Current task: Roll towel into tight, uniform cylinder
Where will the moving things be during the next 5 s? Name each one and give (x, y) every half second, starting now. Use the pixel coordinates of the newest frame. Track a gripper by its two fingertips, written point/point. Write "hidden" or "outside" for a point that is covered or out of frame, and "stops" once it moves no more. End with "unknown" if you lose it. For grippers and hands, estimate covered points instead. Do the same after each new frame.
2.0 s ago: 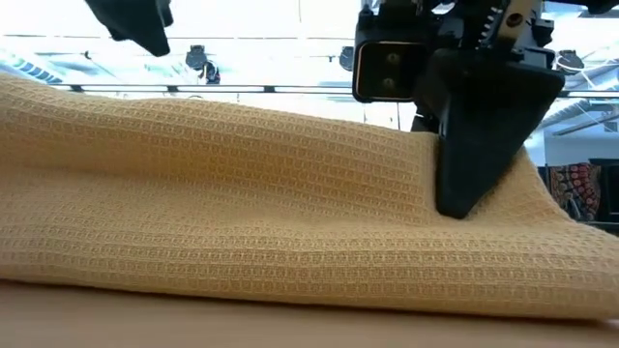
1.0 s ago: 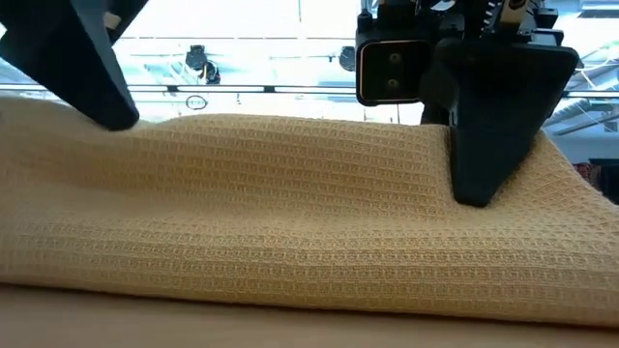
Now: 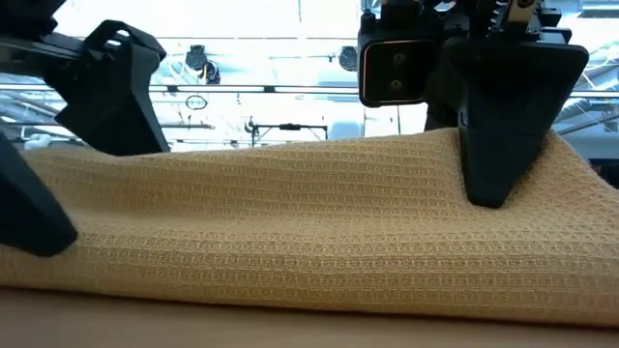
yellow waffle-weave towel: (300, 222) (314, 230) (324, 228) (339, 228) (354, 228) (370, 227) (382, 225) stops
robot's left gripper: (184, 170)/(82, 205) (199, 203)/(129, 252) (200, 245)/(185, 253) (217, 250)/(214, 250) (211, 243)/(209, 238) (204, 231)/(204, 223) (226, 223)/(227, 215) (227, 221)/(228, 213) stops
robot's right gripper: (483, 196)/(482, 198) (485, 195)/(484, 197) (500, 183)/(487, 208) (559, 66)/(511, 138) outside/(538, 170) outside/(506, 186) outside/(504, 237) outside/(536, 244) outside/(499, 196) (561, 141)/(468, 207) (556, 153)/(467, 209)

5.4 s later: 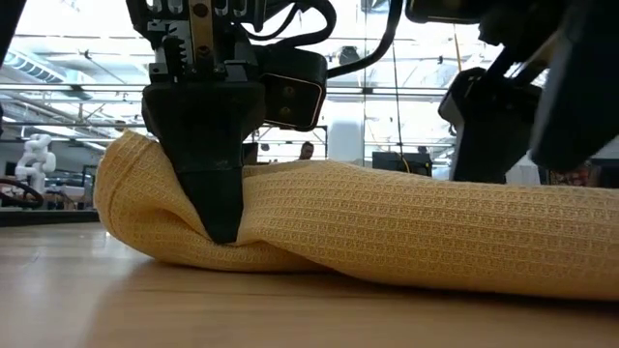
yellow waffle-weave towel: (389, 226) (396, 231) (392, 229) (369, 188) (339, 142) (322, 147) (339, 184) (351, 194) (363, 204) (368, 212) (370, 208)
robot's left gripper: (236, 223)/(236, 216) (244, 225)/(245, 218) (245, 224)/(245, 217) (227, 179)/(225, 169) (186, 36)/(179, 15) (151, 52)/(143, 28) (199, 158)/(199, 141) (200, 163)/(200, 155) (205, 180)/(206, 169) (197, 182)/(197, 166) (213, 114)/(214, 66)
robot's right gripper: (557, 158)/(464, 205) (557, 228)/(458, 233) (552, 291)/(480, 269) (548, 200)/(539, 203) (586, 34)/(581, 39) outside/(613, 42) (598, 77)/(584, 97) outside/(600, 93) outside/(589, 89) (613, 189)/(520, 228) (562, 209)/(535, 225)

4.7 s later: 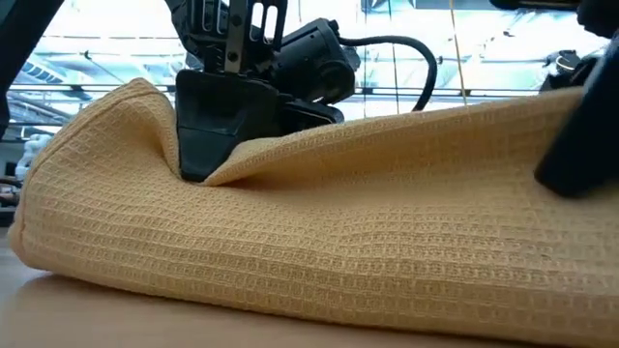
yellow waffle-weave towel: (368, 215) (372, 203) (348, 224) (343, 222) (343, 222) (343, 222) (343, 222) (343, 222) (343, 222) (340, 229) (333, 229)
robot's left gripper: (195, 177)/(196, 161) (222, 119)/(225, 36) (217, 106)/(208, 26) (220, 42)/outside (216, 80)/(185, 27) (264, 97)/(256, 82) (285, 70)/(272, 38) (236, 94)/(175, 55) (206, 110)/(82, 55) (225, 104)/(123, 83) (229, 167)/(135, 234)
robot's right gripper: (553, 178)/(519, 211) (518, 212)/(509, 219) (490, 211)/(486, 215) (549, 95)/(520, 136) outside/(546, 28) (501, 60)/(478, 99) (446, 84)/(436, 101) outside (559, 135)/(470, 156) (537, 308)/(468, 248) (506, 305)/(468, 263)

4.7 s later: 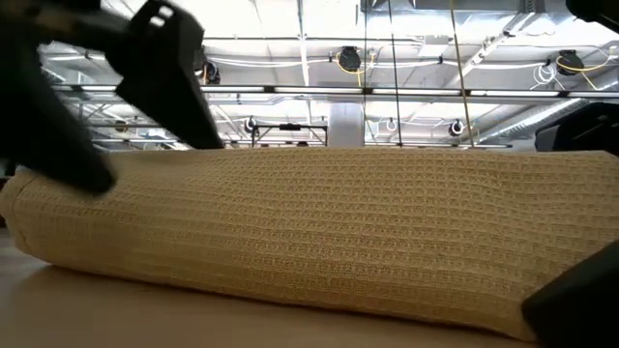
yellow waffle-weave towel: (339, 232) (329, 227) (332, 221) (358, 203) (386, 186) (394, 186) (397, 193) (397, 197) (397, 201) (397, 206) (401, 209)
robot's left gripper: (226, 135)/(122, 150) (236, 177)/(151, 241) (201, 244)/(156, 260) (249, 236)/(244, 232) (298, 169)/(297, 160) (320, 149)/(319, 138) (337, 192)/(339, 177) (280, 91)/(255, 1) (314, 12)/outside (293, 58)/outside (297, 138)/(292, 190)
robot's right gripper: (531, 311)/(468, 252) (501, 301)/(470, 267) (523, 308)/(488, 280) outside outside/(548, 88) (563, 200)/(494, 179) (541, 235)/(525, 229) (549, 253)/(545, 252) (549, 258)/(548, 258) (543, 263)/(541, 263) (545, 265)/(543, 265)

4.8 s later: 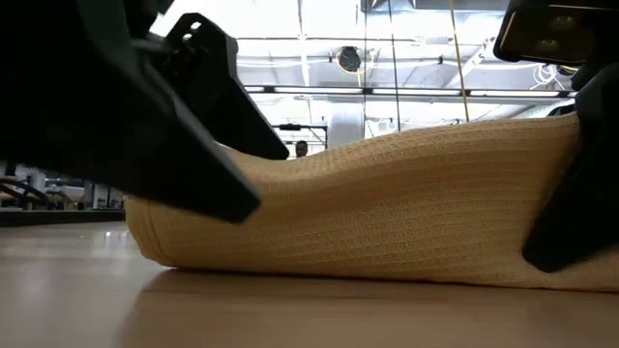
yellow waffle-weave towel: (399, 211) (405, 208) (413, 205) (421, 207) (421, 210) (420, 207) (416, 209) (416, 212) (416, 227) (419, 232) (428, 235)
robot's left gripper: (293, 140)/(267, 169) (309, 187)/(298, 223) (313, 246)/(312, 244) (306, 229)/(307, 220) (318, 214)/(320, 203) (344, 193)/(344, 167) (315, 121)/(309, 61) (347, 14)/outside (333, 187)/(333, 187) (327, 53)/(326, 52) (302, 186)/(302, 186)
robot's right gripper: (544, 264)/(542, 264) (542, 266)/(540, 266) outside outside outside/(617, 124) (615, 244)/(613, 243) outside outside outside outside outside

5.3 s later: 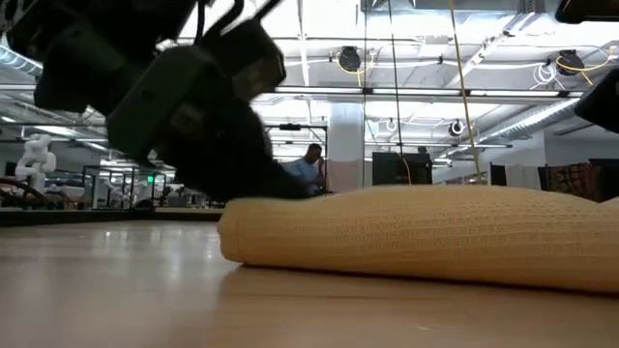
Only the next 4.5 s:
yellow waffle-weave towel: (440, 236) (455, 234) (457, 238) (457, 234) (459, 235) (460, 230) (425, 218) (416, 215) (430, 210) (440, 210)
robot's left gripper: (327, 202)/(327, 202) (340, 231)/(340, 231) (344, 223)/(344, 223) (296, 145)/(278, 125) (332, 180)/(321, 220) (358, 228)/(355, 232) (274, 179)/(274, 156) (297, 196)/(303, 174) (311, 187)/(317, 163) (321, 187)/(328, 164)
robot's right gripper: outside outside outside/(607, 206) outside outside outside outside outside outside/(544, 191) (595, 268)/(578, 260)

